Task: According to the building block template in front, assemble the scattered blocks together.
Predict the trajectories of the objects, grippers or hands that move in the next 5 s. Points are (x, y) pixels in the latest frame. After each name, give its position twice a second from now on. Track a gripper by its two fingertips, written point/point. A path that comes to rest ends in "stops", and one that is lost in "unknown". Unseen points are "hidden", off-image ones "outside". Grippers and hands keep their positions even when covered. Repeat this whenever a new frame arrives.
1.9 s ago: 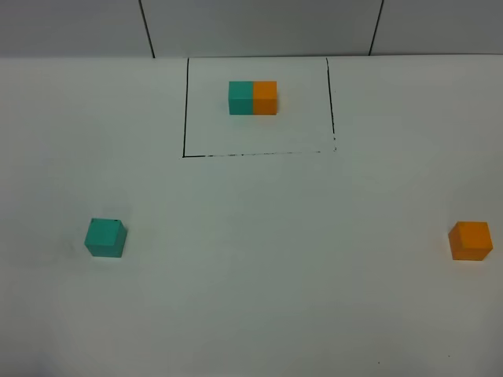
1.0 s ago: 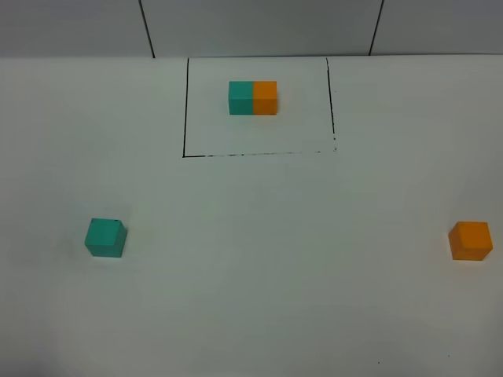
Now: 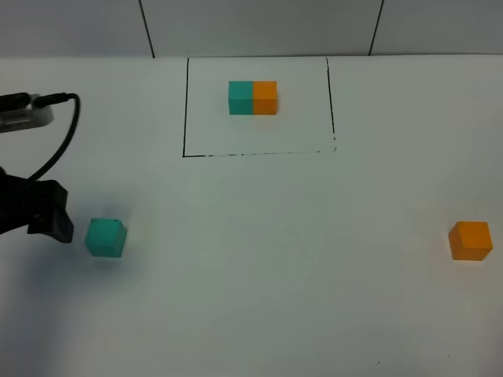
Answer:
teal cube: (105, 238) (105, 238) (105, 238) (105, 238) (106, 239) (116, 212) (181, 186) (226, 185) (247, 192) (252, 193) (252, 193)
left gripper: (0, 242)/(67, 240) (29, 228)/(102, 229) (58, 240)/(124, 242) (76, 246)/(137, 248) (86, 252)/(127, 253) (103, 217)/(131, 230) (174, 184)/(187, 209) (222, 182)/(225, 210) (244, 188)/(241, 216) (246, 182)/(242, 218) (246, 179)/(242, 216)

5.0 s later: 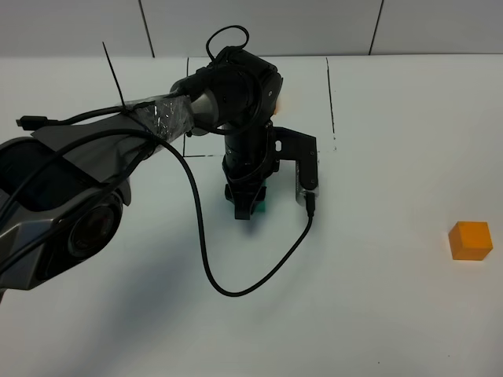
left gripper: (246, 181)/(242, 218) (240, 161)/(247, 192) (161, 125)/(186, 142) (10, 94)/(71, 105) outside outside outside outside outside outside outside

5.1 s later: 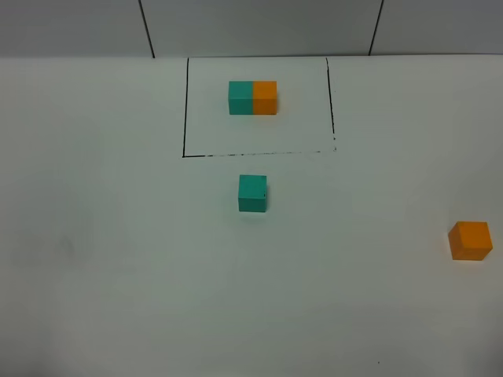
orange cube: (471, 240) (471, 240) (471, 240) (471, 240) (471, 240) (468, 241) (448, 222) (348, 191) (306, 187) (294, 190) (286, 192)
right gripper: outside (454, 238)/(501, 239) (446, 243)/(501, 244) (439, 249)/(501, 249) (436, 253)/(501, 252) (447, 256)/(487, 254) (432, 236)/(464, 222) (353, 226)/(349, 196) (313, 215)/(308, 187) (301, 220)/(297, 190) (292, 223)/(290, 193)

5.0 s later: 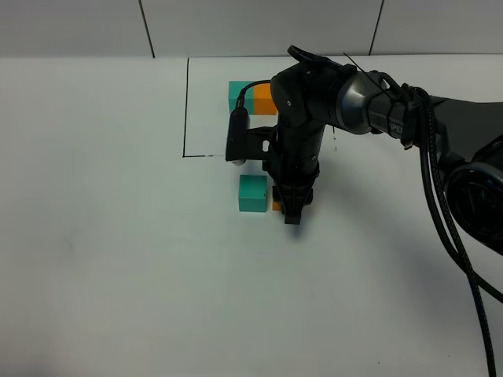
right gripper: (292, 223)/(290, 193) (292, 223)/(290, 193) (292, 223)/(290, 193) (290, 224)/(288, 194) (286, 226)/(284, 196) (288, 227)/(284, 196) (288, 226)/(284, 192) (288, 225)/(284, 188) (298, 195)/(302, 165) (356, 173)/(366, 153) (428, 157)/(442, 147)

